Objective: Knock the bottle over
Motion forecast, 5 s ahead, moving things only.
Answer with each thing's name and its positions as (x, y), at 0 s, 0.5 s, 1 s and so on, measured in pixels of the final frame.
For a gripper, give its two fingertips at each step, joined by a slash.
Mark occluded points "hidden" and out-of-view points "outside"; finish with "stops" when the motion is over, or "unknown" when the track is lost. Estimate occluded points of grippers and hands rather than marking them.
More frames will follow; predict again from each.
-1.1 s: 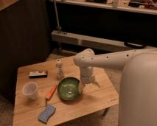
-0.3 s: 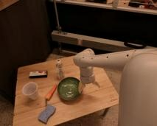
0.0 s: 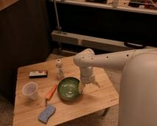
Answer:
small clear bottle with white cap: (60, 69) (60, 69) (60, 69) (60, 69) (60, 69) (60, 69) (60, 69) (60, 69) (59, 70) (56, 73) (52, 77)
robot's right gripper: (80, 91)/(97, 86) (80, 91)/(97, 86) (80, 91)/(97, 86) (79, 85)/(96, 80) (74, 66)/(81, 64) (77, 60)/(78, 60) (81, 62)/(81, 62) (72, 61)/(73, 61) (63, 61)/(63, 61) (53, 67)/(54, 67) (55, 75)/(56, 75)

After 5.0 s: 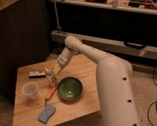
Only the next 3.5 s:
small clear bottle with white cap: (52, 77) (53, 77) (52, 77) (52, 77) (52, 77) (53, 78) (57, 82) (66, 88)
robot's right gripper: (55, 75)/(56, 75) (58, 71)/(59, 70) (61, 66)/(62, 65) (55, 64)/(55, 64) (48, 67)/(48, 67) (43, 72)/(43, 72) (52, 77)/(52, 77) (64, 83)/(66, 82)

